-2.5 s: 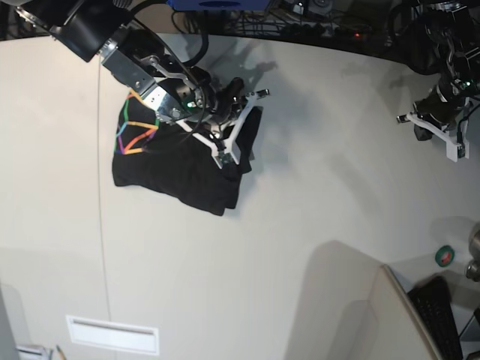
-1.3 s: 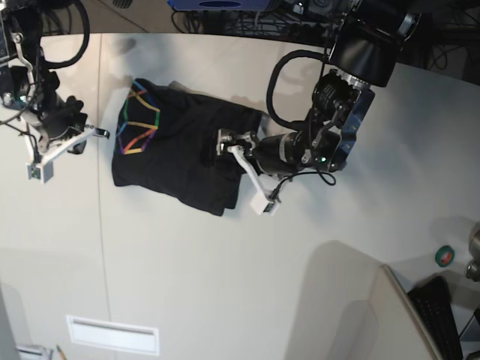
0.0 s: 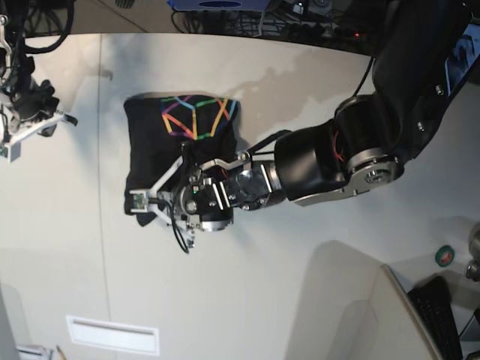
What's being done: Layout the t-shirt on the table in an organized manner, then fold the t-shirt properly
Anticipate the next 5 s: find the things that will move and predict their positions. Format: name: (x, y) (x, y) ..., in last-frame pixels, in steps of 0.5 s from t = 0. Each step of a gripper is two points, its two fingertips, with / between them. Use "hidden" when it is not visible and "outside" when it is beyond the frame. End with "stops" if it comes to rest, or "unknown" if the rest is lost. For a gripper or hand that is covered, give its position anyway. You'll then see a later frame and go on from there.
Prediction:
black t-shirt with colorful print: (181, 156) (178, 131) (174, 129) (174, 129) (174, 129) (174, 129) (174, 129) (175, 131) (178, 134) (178, 139) (178, 141)
robot's left gripper: (174, 194)/(173, 186) (160, 170)/(161, 163) (149, 221)/(146, 177) (208, 230)/(207, 195) (224, 208)/(222, 175) (200, 205)/(199, 171) (209, 189)/(207, 167) (211, 178)/(211, 176) (199, 189)/(199, 187) (196, 204)/(196, 202) (196, 204)/(196, 202)
robot's right gripper: (47, 137)/(47, 137) (68, 129)/(68, 129) (72, 128)/(72, 128) (71, 134)/(71, 134) (71, 134)/(71, 133) (71, 133)/(71, 133) (72, 133)/(71, 133) (71, 133)/(71, 133) (71, 133)/(71, 133) (137, 112)/(136, 112) (160, 96)/(160, 96)

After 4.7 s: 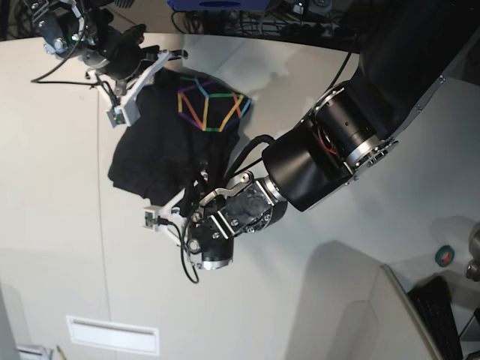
robot's left gripper: (196, 204)/(196, 202) (196, 207)/(196, 206) (196, 221)/(196, 219) (196, 243)/(197, 200) (215, 155)/(215, 155) (234, 83)/(234, 83) (213, 115)/(213, 115) (223, 97)/(223, 97) (258, 117)/(258, 117) (287, 5)/(287, 5) outside
robot's right gripper: (163, 95)/(163, 95) (155, 90)/(155, 90) (152, 90)/(152, 90) (156, 94)/(155, 94) (160, 99)/(159, 99) (141, 114)/(141, 114) (141, 162)/(140, 162) (127, 175)/(126, 175) (115, 181)/(115, 181) (85, 65)/(85, 65) outside

